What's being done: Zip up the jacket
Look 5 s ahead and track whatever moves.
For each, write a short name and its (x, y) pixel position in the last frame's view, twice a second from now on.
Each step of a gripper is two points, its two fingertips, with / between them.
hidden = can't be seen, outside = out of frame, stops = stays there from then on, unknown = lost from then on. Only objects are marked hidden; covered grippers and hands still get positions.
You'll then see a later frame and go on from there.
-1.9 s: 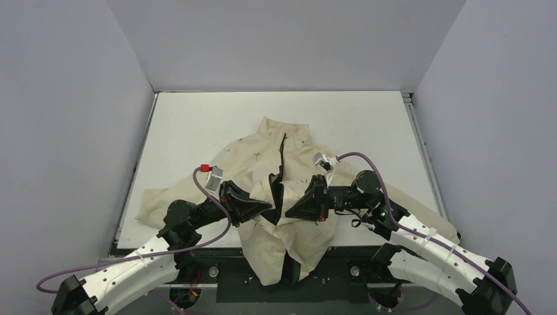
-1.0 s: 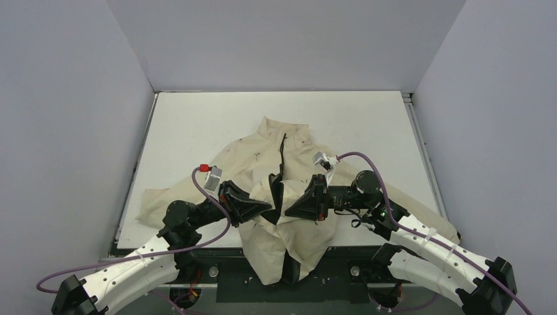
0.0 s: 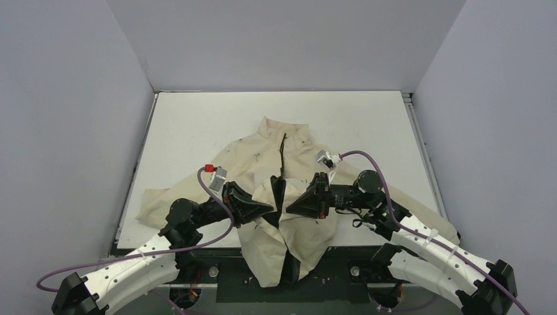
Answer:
beige zip jacket: (290, 197) (289, 198) (289, 198) (291, 188) (293, 179) stops
robot's left gripper: (273, 207)/(273, 207) (275, 207)/(275, 207) (278, 209)/(278, 209) (283, 197)/(283, 197) (285, 147)/(285, 147) (290, 178)/(290, 178) (285, 208)/(285, 208) stops
robot's right gripper: (287, 210)/(287, 209) (288, 208)/(288, 208) (287, 207)/(287, 207) (291, 188)/(291, 188) (292, 140)/(292, 139) (296, 168)/(296, 168) (304, 179)/(309, 176) (304, 210)/(307, 208) (293, 226)/(300, 225) (286, 221)/(293, 220) (284, 221)/(290, 220)

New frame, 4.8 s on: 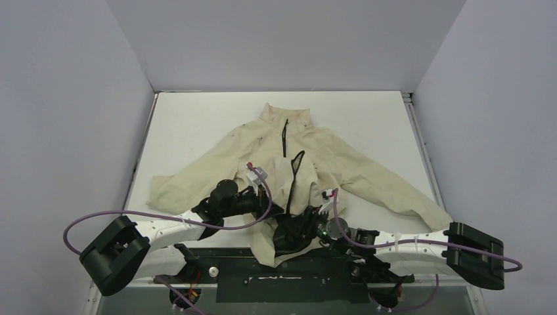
robot's right gripper: (284, 221)/(291, 220) (282, 222)/(288, 221) (282, 221)/(283, 221) (286, 218)/(286, 217) (293, 204)/(294, 204) (294, 198)/(294, 198) (300, 187)/(301, 187) (307, 173)/(307, 173) (303, 165)/(307, 163) (303, 186)/(312, 174) (309, 198)/(313, 181)

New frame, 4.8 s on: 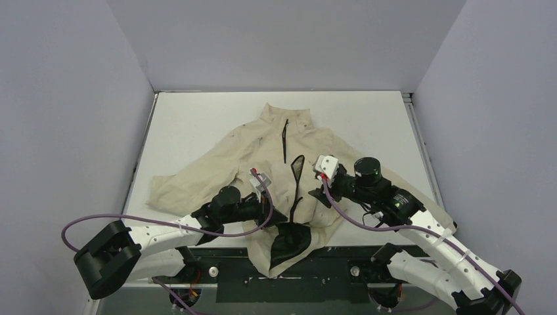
beige zip jacket: (292, 186) (292, 186) (292, 186) (292, 186) (292, 186) (292, 186) (292, 186) (291, 184) (290, 183) (294, 177) (300, 171)
robot's left gripper: (288, 219)/(288, 219) (288, 219)/(288, 219) (288, 219)/(288, 219) (288, 220)/(288, 220) (287, 219)/(287, 219) (289, 211)/(289, 211) (287, 214)/(287, 214) (284, 216)/(284, 216) (274, 220)/(274, 220) (256, 206)/(256, 206) (231, 168)/(231, 168)
robot's right gripper: (309, 191)/(316, 175) (303, 211)/(301, 195) (299, 209)/(297, 197) (298, 205)/(297, 199) (298, 198)/(298, 198) (301, 186)/(301, 186) (305, 166)/(305, 165) (308, 151)/(308, 151) (311, 137)/(312, 137) (328, 116)/(329, 115) (353, 101)/(353, 101)

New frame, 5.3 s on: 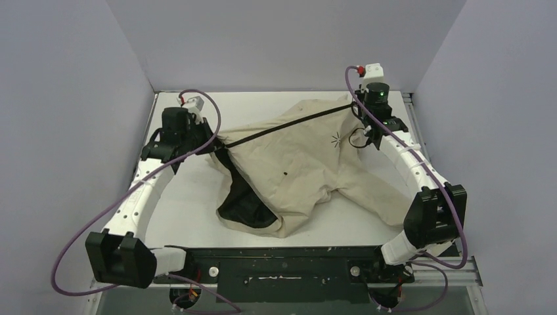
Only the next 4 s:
beige zip jacket: (303, 167) (305, 151) (307, 136) (309, 129) (311, 147) stops
robot's left gripper: (221, 144)/(221, 144) (204, 132)/(204, 132) (209, 130)/(209, 130) (205, 109)/(205, 109) (201, 144)/(216, 140) (200, 167)/(222, 160) (198, 180)/(221, 176) (214, 177)/(237, 185) (191, 169)/(218, 168)
robot's right gripper: (368, 98)/(368, 98) (394, 96)/(395, 96) (397, 88)/(397, 88) (408, 26)/(409, 26) (386, 102)/(402, 109) (363, 142)/(386, 149) (355, 162)/(380, 163) (341, 176)/(365, 169) (364, 162)/(393, 162)

